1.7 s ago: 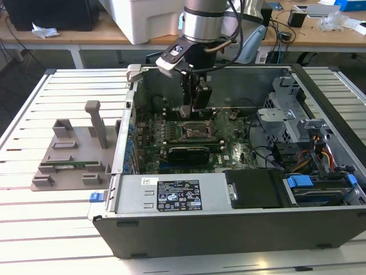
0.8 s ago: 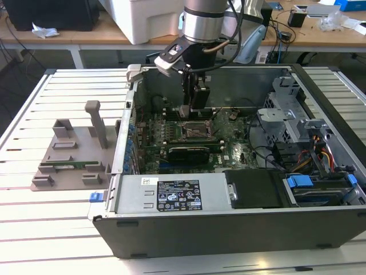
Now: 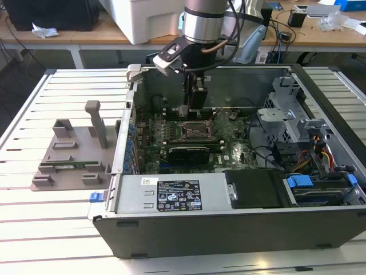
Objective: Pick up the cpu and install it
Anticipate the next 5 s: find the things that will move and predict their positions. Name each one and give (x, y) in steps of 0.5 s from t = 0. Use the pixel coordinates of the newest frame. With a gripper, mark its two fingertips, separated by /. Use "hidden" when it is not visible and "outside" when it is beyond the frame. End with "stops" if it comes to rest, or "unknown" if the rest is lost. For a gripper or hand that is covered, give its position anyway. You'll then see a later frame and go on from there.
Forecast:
silver square CPU: (188, 111) (189, 110) (190, 110) (191, 109) (192, 109) (195, 109) (195, 111) (195, 112) (195, 114) (195, 115) (195, 117)
black robot gripper: (192, 104)/(192, 118) (193, 104)/(192, 118) (194, 103)/(193, 117) (195, 103)/(194, 117) (196, 103)/(196, 116) (198, 103)/(198, 117) (198, 104)/(198, 118) (198, 106)/(198, 119) (198, 107)/(198, 121) (197, 109)/(198, 122) (197, 111)/(198, 124)

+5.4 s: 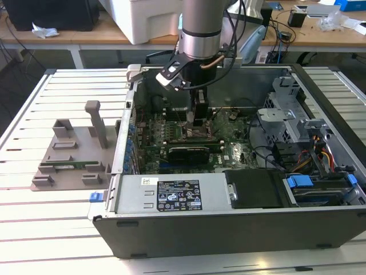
silver square CPU: (195, 118) (195, 119) (195, 121) (195, 123) (195, 124) (195, 126) (195, 127) stops
black robot gripper: (197, 112)/(198, 125) (197, 113)/(198, 126) (197, 115)/(198, 128) (197, 116)/(198, 129) (197, 118)/(198, 131) (197, 119)/(198, 132) (197, 121)/(198, 134) (197, 122)/(198, 134) (197, 122)/(198, 135) stops

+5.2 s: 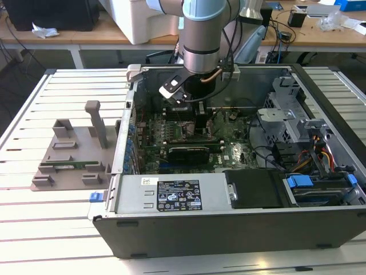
black robot gripper: (198, 118)/(198, 133) (196, 117)/(197, 131) (194, 116)/(195, 130) (196, 116)/(197, 128) (200, 115)/(200, 127) (201, 109)/(202, 120) (203, 99)/(203, 111) (203, 94)/(203, 106) (205, 92)/(205, 104) (208, 92)/(208, 103) (211, 91)/(211, 103)

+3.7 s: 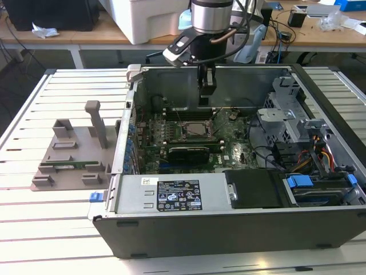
metal CPU socket cover: (213, 120) (213, 120) (213, 120) (213, 120) (213, 120) (213, 120) (213, 120) (213, 120) (213, 120) (205, 122) (197, 128)
black robot gripper: (203, 92)/(204, 104) (206, 92)/(207, 103) (209, 92)/(210, 103) (212, 91)/(213, 103) (215, 91)/(216, 103) (226, 92)/(228, 103) (230, 95)/(232, 106) (231, 98)/(233, 110) (229, 103)/(230, 114) (218, 104)/(219, 116) (212, 104)/(213, 116)

